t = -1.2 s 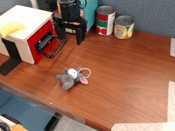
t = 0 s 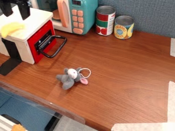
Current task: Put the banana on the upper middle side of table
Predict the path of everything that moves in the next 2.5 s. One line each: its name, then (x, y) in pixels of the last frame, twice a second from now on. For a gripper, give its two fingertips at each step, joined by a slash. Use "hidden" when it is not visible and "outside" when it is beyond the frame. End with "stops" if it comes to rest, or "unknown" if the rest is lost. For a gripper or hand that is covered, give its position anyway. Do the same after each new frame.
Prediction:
yellow toy banana: (11, 29) (13, 30) (17, 31) (41, 35) (77, 41) (114, 47)
black robot gripper: (8, 16)/(25, 19) (5, 26)/(20, 29) (8, 34)/(20, 37) (34, 37)/(43, 40) (70, 43)/(80, 46) (107, 49)/(117, 52)

